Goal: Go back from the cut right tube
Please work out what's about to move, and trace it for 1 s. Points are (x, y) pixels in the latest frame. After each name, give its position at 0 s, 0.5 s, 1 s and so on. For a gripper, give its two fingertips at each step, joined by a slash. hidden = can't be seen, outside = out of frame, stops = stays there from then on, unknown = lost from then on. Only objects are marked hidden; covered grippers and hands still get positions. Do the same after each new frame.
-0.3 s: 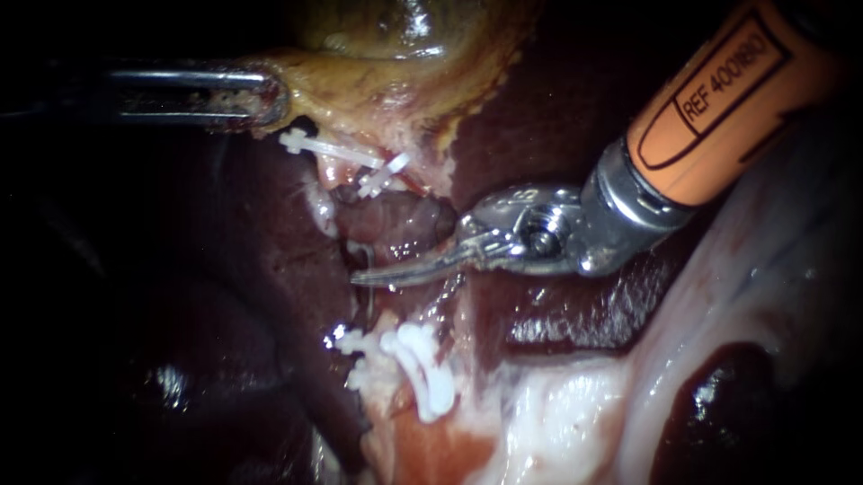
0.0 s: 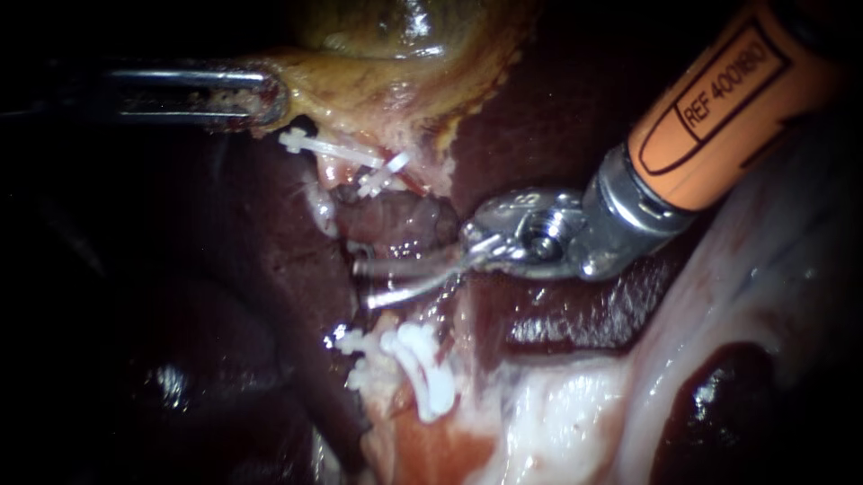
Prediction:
right gripper: (355, 264)/(364, 304) (380, 255)/(394, 314) (503, 230)/(507, 307)

